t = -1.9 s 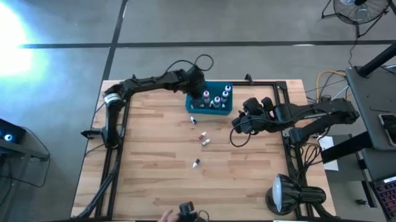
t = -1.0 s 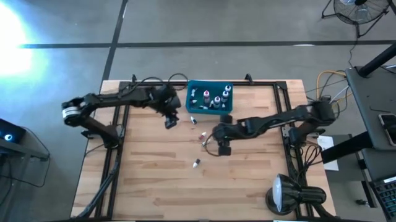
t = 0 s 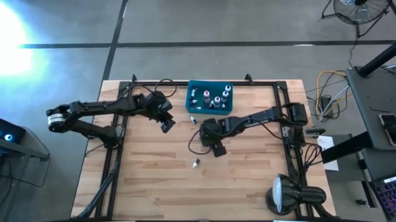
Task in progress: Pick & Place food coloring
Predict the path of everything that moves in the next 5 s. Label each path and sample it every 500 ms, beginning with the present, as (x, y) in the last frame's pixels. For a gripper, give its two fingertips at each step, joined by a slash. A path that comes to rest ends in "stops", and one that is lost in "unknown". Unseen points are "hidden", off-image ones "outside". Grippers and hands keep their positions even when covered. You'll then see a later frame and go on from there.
robot's left gripper: (173, 117)/(175, 122) (173, 118)/(176, 122) (173, 117)/(176, 122) (173, 117)/(176, 122) (173, 117)/(176, 122) (174, 117)/(176, 121) (173, 118)/(176, 122) (181, 120)/(184, 122) (191, 117)/(189, 123) (196, 116)/(193, 122) (192, 119)/(191, 125)
robot's right gripper: (209, 144)/(207, 138) (209, 145)/(207, 140) (209, 145)/(207, 140) (209, 145)/(208, 141) (205, 138)/(205, 137) (215, 89)/(216, 88) (213, 86)/(217, 83) (227, 104)/(234, 100) (231, 119)/(237, 112) (235, 123)/(242, 117) (241, 122)/(248, 117)

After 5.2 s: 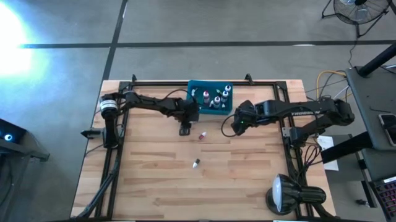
robot's left gripper: (191, 119)/(191, 124) (192, 119)/(192, 122) (193, 122)/(193, 122) (194, 116)/(194, 116) (192, 124)/(191, 128) (193, 123)/(192, 128) (193, 124)/(192, 127) (193, 124)/(193, 127) (193, 123)/(193, 126) (194, 123)/(195, 125) (195, 122)/(196, 122)

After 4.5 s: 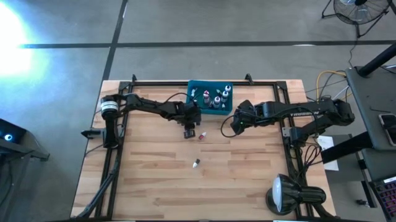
small blue food coloring bottle: (194, 125) hidden hidden (197, 105) stops
small red food coloring bottle: (202, 136) (202, 136) (202, 136) (202, 136) hidden hidden hidden hidden hidden (216, 81) (209, 105)
robot's left gripper: (194, 123)/(195, 125) (195, 122)/(196, 122) (197, 98)/(198, 99) (193, 96)/(196, 100) (192, 110)/(193, 116) (181, 121)/(184, 126) (170, 127)/(174, 132) (167, 127)/(171, 132) (168, 127)/(171, 132) (171, 126)/(175, 131) (181, 129)/(185, 133)
robot's right gripper: (240, 120)/(247, 115) (240, 120)/(247, 115) (240, 119)/(247, 114) (240, 118)/(247, 113) (223, 128)/(225, 120) (211, 136)/(209, 128) (205, 139)/(202, 132) (206, 137)/(204, 134) (203, 120)/(203, 118) (216, 86)/(217, 85) (218, 90)/(222, 84)

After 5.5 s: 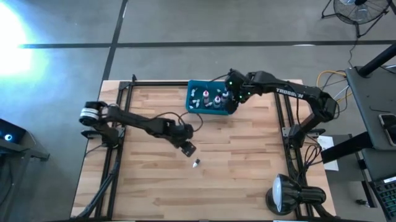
small green food coloring bottle: (196, 163) (196, 163) hidden hidden hidden hidden hidden hidden (193, 106) stops
robot's left gripper: (187, 146)/(191, 149) (187, 156)/(191, 160) (194, 163)/(198, 168) (193, 163)/(197, 167) (195, 160)/(197, 162) (193, 145)/(194, 146) (191, 106)/(192, 106) (191, 93)/(193, 94) (183, 93)/(186, 96) (170, 84)/(173, 87) (167, 95)/(169, 98)
robot's right gripper: (229, 105)/(234, 99) (237, 112)/(243, 107) (242, 119)/(250, 115) (243, 123)/(251, 119) (243, 122)/(251, 118) (243, 123)/(251, 119) (244, 124)/(252, 120) (243, 123)/(250, 119) (239, 124)/(247, 120) (235, 122)/(241, 117) (244, 115)/(243, 110)

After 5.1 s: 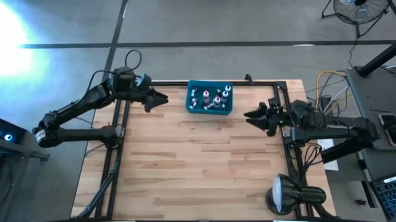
robot's left gripper: (167, 96)/(168, 99) (162, 100)/(161, 104) (162, 113)/(161, 116) (161, 128)/(161, 131) (155, 134)/(153, 138) (151, 149)/(147, 153) (155, 141)/(153, 146) (157, 129)/(157, 134) stops
robot's right gripper: (246, 118)/(244, 113) (248, 126)/(247, 120) (248, 122)/(248, 117) stops

